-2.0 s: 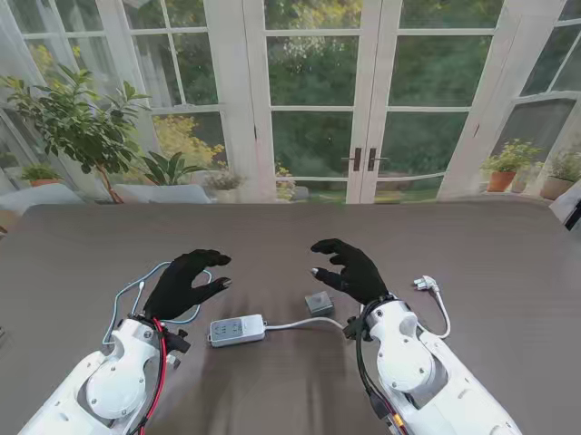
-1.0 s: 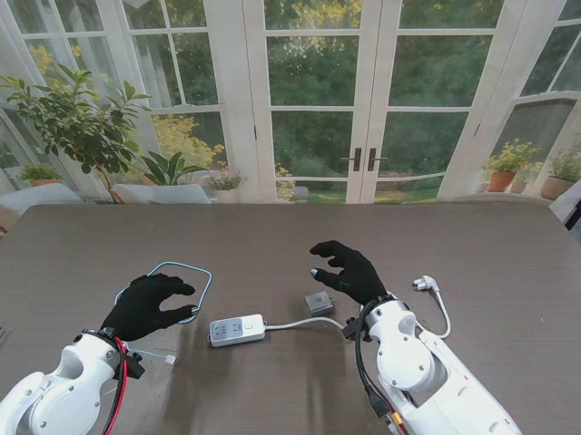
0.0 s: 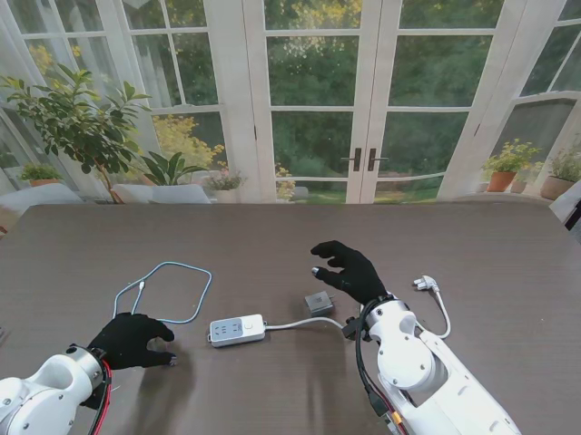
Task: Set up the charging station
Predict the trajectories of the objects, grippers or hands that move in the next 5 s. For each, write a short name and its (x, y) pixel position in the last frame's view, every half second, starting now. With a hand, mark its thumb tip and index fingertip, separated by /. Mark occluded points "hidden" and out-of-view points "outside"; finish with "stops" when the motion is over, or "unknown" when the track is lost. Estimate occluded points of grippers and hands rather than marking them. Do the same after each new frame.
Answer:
light blue USB cable: (159, 306) (159, 306) (159, 306) (161, 306) (162, 305) (166, 303) (170, 301) (175, 300) (179, 298) stops
left hand: (174, 361)/(172, 338) (172, 362)/(166, 350) (173, 363)/(167, 353) (182, 357)/(175, 352) (186, 351)/(180, 350) (197, 346)/(191, 347) (203, 334)/(198, 338) (209, 322)/(204, 329) (214, 314)/(209, 323) stops
right hand: (314, 270)/(311, 251) (314, 270)/(311, 252) (315, 270)/(312, 252) (315, 270)/(312, 253) (314, 270)/(312, 253) (312, 270)/(310, 253) (308, 273)/(307, 256) (307, 281)/(305, 262) (322, 302)/(313, 276) (321, 309)/(311, 282) (322, 314)/(315, 288)

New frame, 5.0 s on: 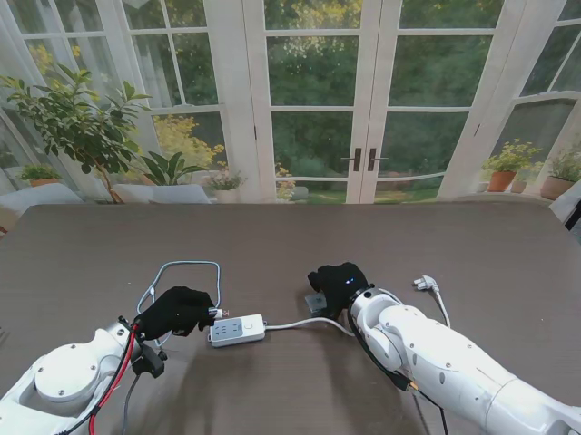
light blue USB cable: (180, 298) (181, 298) (181, 298) (181, 298) (185, 296) (188, 295) stops
gray charger adapter: (319, 304) (317, 302) (317, 298) (315, 293) (297, 279) (279, 285) (271, 290) (267, 294) stops
left hand: (216, 313)/(211, 323) (216, 312)/(212, 322) (216, 311)/(212, 322) (218, 310)/(214, 321) (227, 305)/(223, 317) (235, 304)/(230, 315) (237, 301)/(232, 314) (238, 299)/(233, 311) (239, 295)/(234, 308) stops
right hand: (322, 314)/(315, 288) (320, 313)/(315, 287) (320, 310)/(315, 284) (316, 305)/(314, 279) (298, 293)/(295, 265) (281, 300)/(276, 270) (274, 306)/(269, 275) (270, 309)/(265, 278) stops

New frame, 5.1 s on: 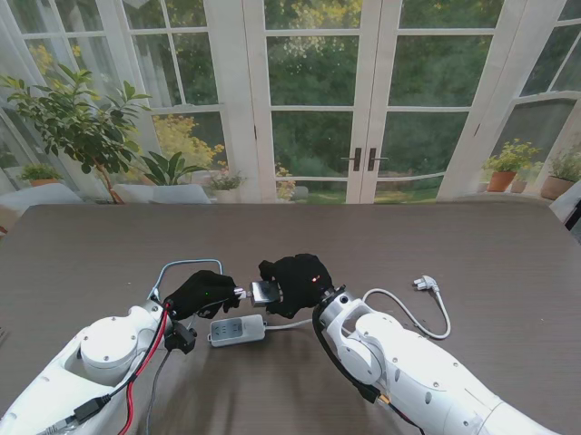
left hand: (241, 292)/(236, 305) (241, 290)/(237, 304) (241, 289)/(237, 302) (241, 292)/(237, 305) (241, 296)/(237, 308) (241, 299)/(236, 311) (242, 298)/(237, 310) (243, 296)/(239, 308) (245, 293)/(240, 306) (247, 286)/(243, 298) (249, 282)/(245, 295)

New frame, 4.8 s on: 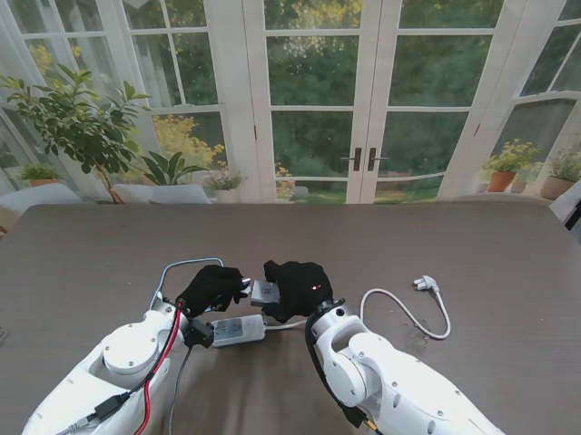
gray charger adapter: (265, 293) (265, 291) (264, 289) (263, 287) (262, 283) (263, 281) (260, 285) (246, 293) stops
left hand: (248, 283)/(244, 295) (250, 280)/(246, 293) (252, 277)/(248, 291) (251, 277)/(246, 290) (249, 276)/(246, 292) (243, 277)/(238, 286) (241, 278)/(234, 284) (238, 284)/(231, 287) (235, 286)/(229, 290) (237, 287)/(230, 291) (239, 290)/(232, 292)
right hand: (264, 308)/(270, 277) (263, 307)/(271, 276) (261, 306)/(271, 275) (258, 302)/(270, 272) (258, 299)/(269, 269) (258, 297)/(269, 267) (254, 301)/(265, 271) (251, 310)/(252, 279) (246, 315)/(249, 275) (237, 319)/(242, 275) (236, 314)/(241, 279)

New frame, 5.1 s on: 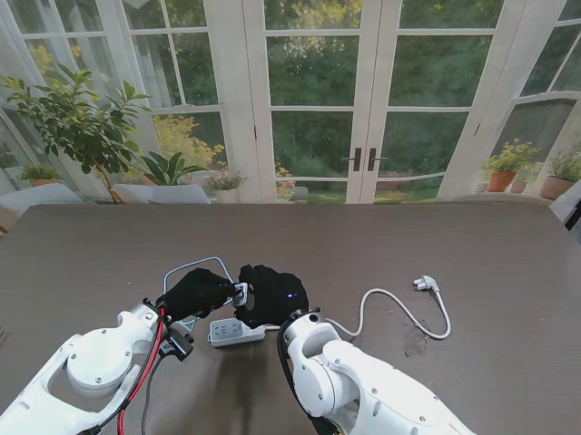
light blue USB cable: (198, 291) (202, 294) (202, 295) (205, 295) (212, 293) (212, 293) (211, 293) (211, 298) (210, 301) stops
gray charger adapter: (243, 296) (246, 297) (244, 301) (244, 301) (243, 301) (243, 301) (242, 303) (238, 306) (235, 309) (231, 313) (231, 317)
left hand: (240, 290)/(232, 293) (241, 290)/(233, 293) (241, 291)/(233, 295) (235, 304)/(229, 288) (230, 309)/(227, 284) (214, 307)/(214, 281) (201, 316)/(205, 293) (209, 333)/(216, 306) (215, 345)/(224, 316) stops
right hand: (236, 313)/(241, 280) (239, 313)/(246, 282) (238, 317)/(245, 285) (238, 317)/(244, 285) (238, 317)/(244, 285) (237, 318)/(244, 286) (235, 319)/(242, 288) (232, 322)/(237, 291) (229, 324)/(234, 293) (226, 327)/(230, 296) (226, 332)/(229, 300)

